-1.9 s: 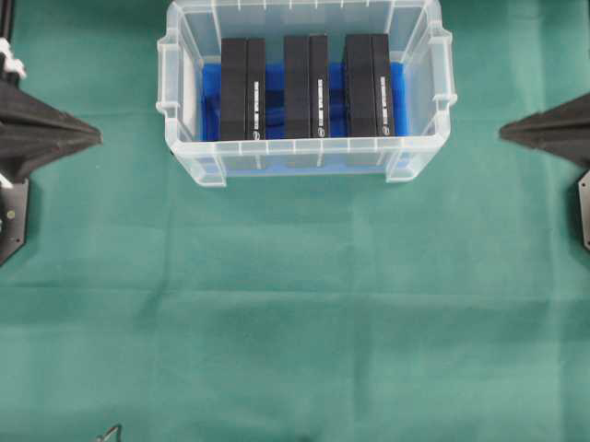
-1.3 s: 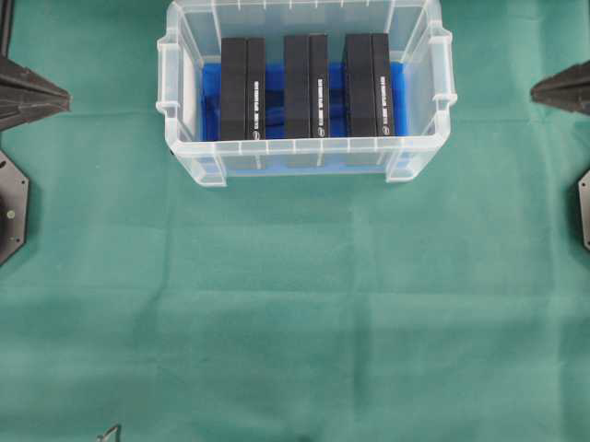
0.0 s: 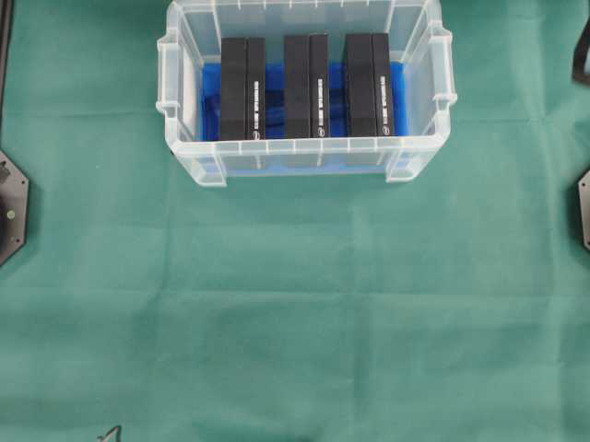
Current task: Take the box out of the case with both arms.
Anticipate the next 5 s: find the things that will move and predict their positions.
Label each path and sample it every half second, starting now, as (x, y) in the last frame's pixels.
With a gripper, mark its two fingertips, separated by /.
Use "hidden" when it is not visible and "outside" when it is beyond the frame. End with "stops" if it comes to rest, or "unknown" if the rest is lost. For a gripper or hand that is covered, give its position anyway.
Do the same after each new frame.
robot's left gripper: outside/(0, 172) outside outside outside/(4, 83) (12, 76)/(31, 76) outside/(66, 96) outside/(46, 87) (3, 94)/(81, 89) (92, 71)/(171, 69) (174, 58)/(251, 61) (205, 53)/(281, 58)
robot's right gripper: outside outside outside (581, 35)/(584, 35) (559, 36)/(569, 34) (527, 44)/outside (543, 43)/outside (516, 46)/outside (419, 43)/(494, 39) (355, 52)/(429, 46) (348, 52)/(421, 46)

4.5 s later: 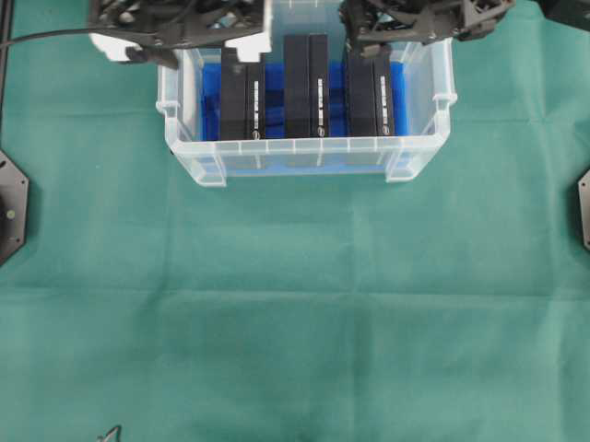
robot's left gripper: (172, 57)/(249, 60) (205, 53)/(281, 58) (204, 56)/(280, 61) (203, 58)/(278, 63) (202, 61)/(276, 65) (203, 58)/(277, 62) (202, 56)/(275, 59) (208, 74)/(276, 76) (206, 82)/(271, 82) (208, 89)/(271, 90) (208, 93)/(271, 94)
robot's right gripper: (356, 52)/(430, 46) (348, 51)/(422, 45) (346, 56)/(419, 49) (345, 56)/(418, 50) (340, 49)/(413, 46) (339, 50)/(412, 48) (340, 53)/(413, 50) (338, 71)/(407, 69) (339, 86)/(405, 82) (338, 95)/(403, 91) (340, 100)/(404, 96)

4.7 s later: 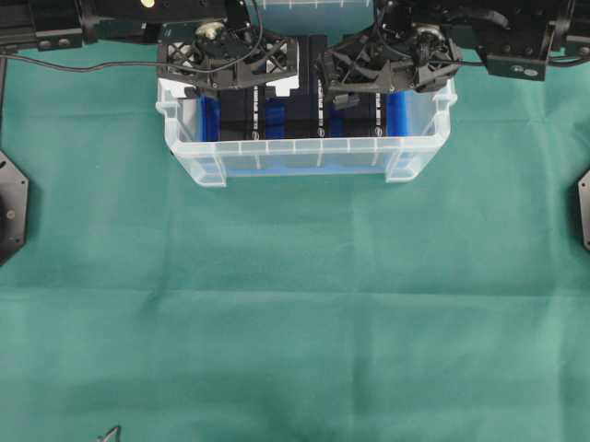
black box: (243, 101) (243, 101) (243, 101) (243, 100) (243, 97) (246, 86) (245, 69) (241, 51) (239, 30) (238, 26) (238, 25)
black box: (364, 99) (367, 97) (370, 96) (370, 91) (371, 83) (376, 70) (384, 52) (387, 28) (391, 12) stops
robot's left gripper: (206, 92)/(269, 94) (209, 94)/(270, 95) (222, 94)/(267, 95) (222, 95)/(267, 95) (216, 97)/(262, 97) (227, 83)/(275, 84) (217, 55)/(271, 55) (209, 24)/(269, 22) outside stops
robot's right gripper: (339, 96)/(403, 92) (344, 103)/(407, 99) (365, 103)/(409, 101) (358, 97)/(402, 96) (349, 81)/(394, 81) (357, 59)/(405, 59) (360, 23)/(413, 24) outside outside stops

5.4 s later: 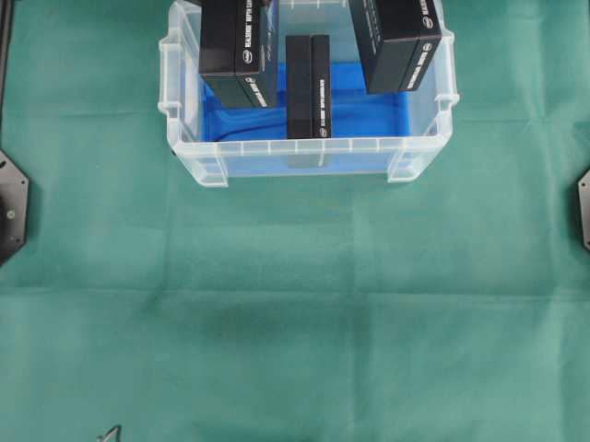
black box: (238, 25) (238, 24) (242, 85) (236, 177) (217, 249) (216, 243) (215, 242) (215, 241) (216, 242) (218, 243) (221, 248)
black box: (393, 12) (393, 12) (396, 69) (410, 152) (422, 229) (421, 226) (421, 225) (421, 225) (409, 237) (398, 250) (386, 262)
robot's left gripper: outside outside (217, 47)/(281, 49) (198, 180)/(265, 190) (181, 234)/(249, 246) (179, 227)/(248, 238) (179, 226)/(248, 236) (179, 225)/(248, 235) (180, 225)/(248, 235) (176, 219)/(241, 228) (185, 250)/(239, 250)
robot's right gripper: outside outside (367, 39)/(429, 36) (385, 162)/(450, 156) (399, 219)/(465, 213) (399, 217)/(465, 211) (398, 215)/(464, 209) (398, 215)/(464, 209) (398, 215)/(464, 209) (384, 226)/(447, 220) (367, 257)/(420, 256)

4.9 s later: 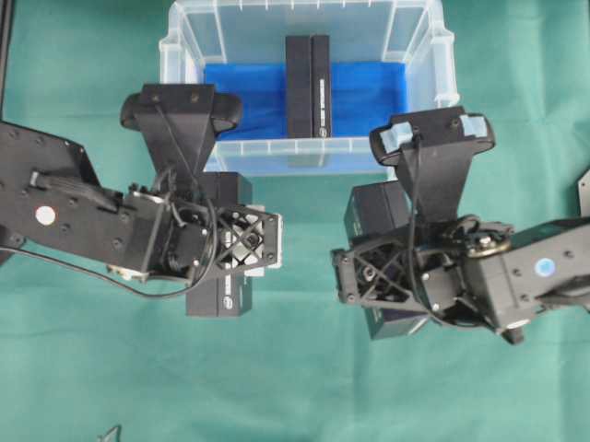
black box: (219, 244) (230, 261) (238, 271) (241, 275) (245, 277) stops
black box: (388, 260) (378, 266) (372, 264) stops
robot's left gripper: (184, 244)/(239, 245) (208, 265)/(257, 266) (205, 270)/(252, 272) (209, 279)/(256, 281) (200, 280)/(265, 283) (186, 268)/(259, 275) (162, 219)/(246, 229) (160, 207)/(245, 218) (160, 207)/(246, 218) (140, 205)/(227, 217) (44, 207)/(132, 216)
robot's right gripper: (369, 253)/(423, 251) (357, 258)/(405, 257) (355, 260)/(401, 258) (356, 261)/(401, 258) (347, 260)/(412, 256) (358, 243)/(428, 240) (361, 215)/(441, 210) (362, 207)/(444, 202) (362, 208)/(444, 202) (381, 201)/(464, 195) (485, 185)/(570, 177)

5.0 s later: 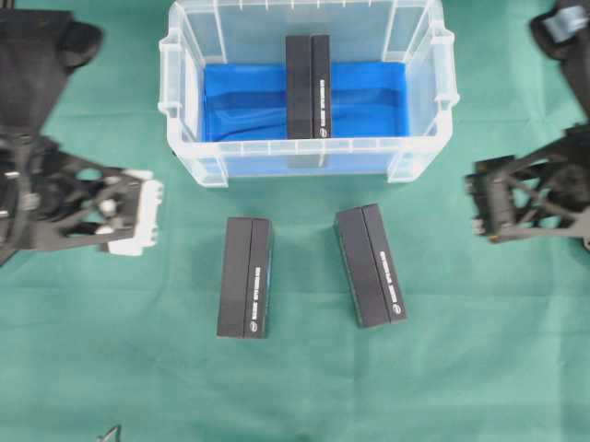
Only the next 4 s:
robot's left gripper: (46, 207)/(134, 216) outside/(65, 212) outside/(67, 213) outside/(68, 213) outside/(75, 179) outside/(74, 88) outside/(83, 60) (6, 50)/(89, 58) (7, 51)/(89, 59)
robot's right gripper: (482, 185)/(567, 178) (548, 171)/outside (542, 174)/outside (541, 173)/outside (539, 142)/outside (538, 34)/outside (527, 13)/outside (525, 16)/outside (524, 17)/outside

